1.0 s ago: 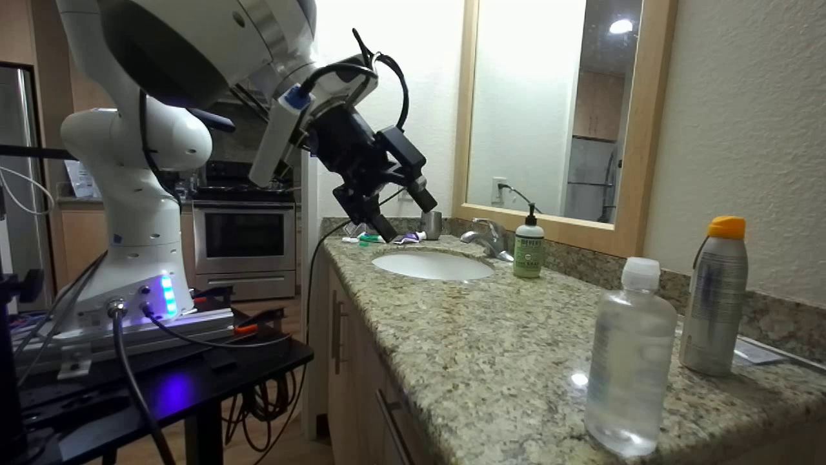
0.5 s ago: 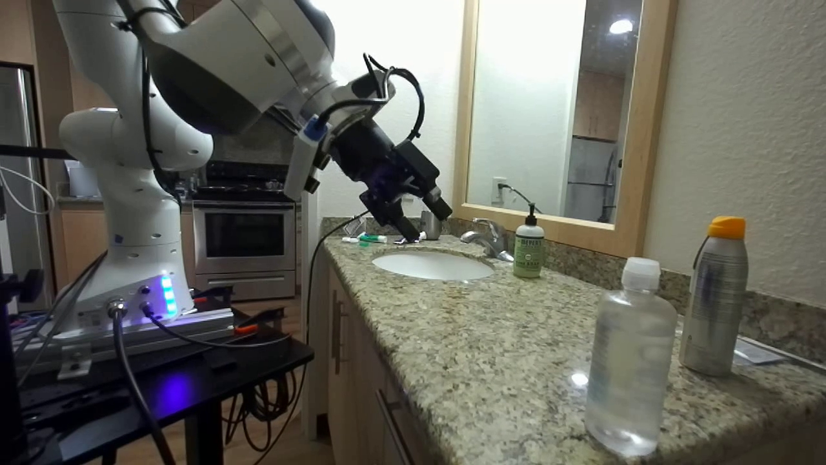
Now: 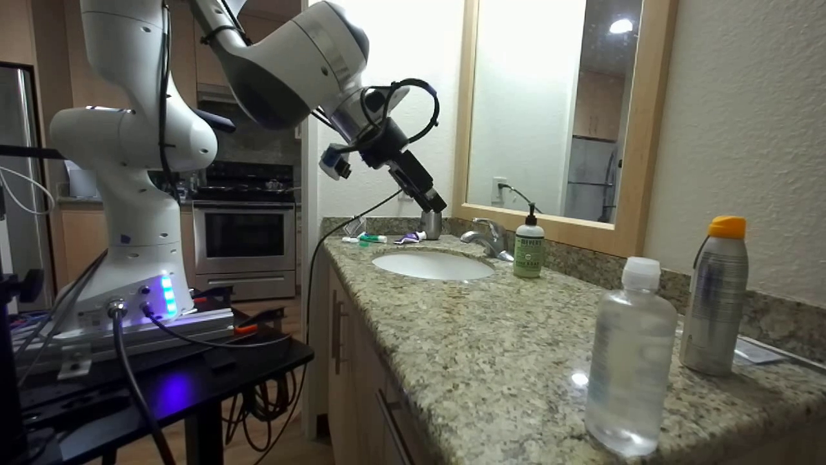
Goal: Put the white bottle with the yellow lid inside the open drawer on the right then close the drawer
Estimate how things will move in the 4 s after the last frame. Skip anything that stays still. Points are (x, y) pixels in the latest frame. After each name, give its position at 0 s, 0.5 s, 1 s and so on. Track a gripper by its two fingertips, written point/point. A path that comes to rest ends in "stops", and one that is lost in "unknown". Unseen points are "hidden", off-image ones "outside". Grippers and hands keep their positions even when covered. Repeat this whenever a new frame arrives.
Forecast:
gripper: (440, 209)/(428, 210) (419, 229)/(418, 221) (421, 225)/(433, 206) (420, 226)/(447, 199) (403, 249)/(437, 219) (356, 280)/(388, 257) (341, 285)/(374, 263) (316, 282)/(349, 265) (309, 267)/(341, 255)

